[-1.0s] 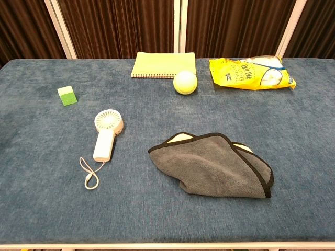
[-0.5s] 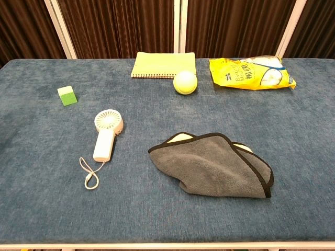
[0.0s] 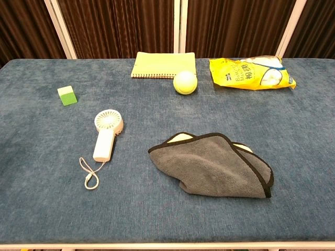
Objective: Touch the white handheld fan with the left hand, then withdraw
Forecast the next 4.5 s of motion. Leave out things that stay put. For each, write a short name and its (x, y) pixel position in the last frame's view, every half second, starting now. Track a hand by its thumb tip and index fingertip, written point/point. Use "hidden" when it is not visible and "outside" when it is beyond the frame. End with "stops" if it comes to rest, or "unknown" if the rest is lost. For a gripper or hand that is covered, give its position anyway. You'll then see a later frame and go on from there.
left robot hand: outside (31, 151)/(65, 115) (71, 151)/(103, 118) (79, 160)/(110, 131) (79, 159)/(107, 131) (80, 161)/(107, 132) (81, 162)/(108, 133) (70, 151)/(97, 122) (56, 138)/(83, 108) outside

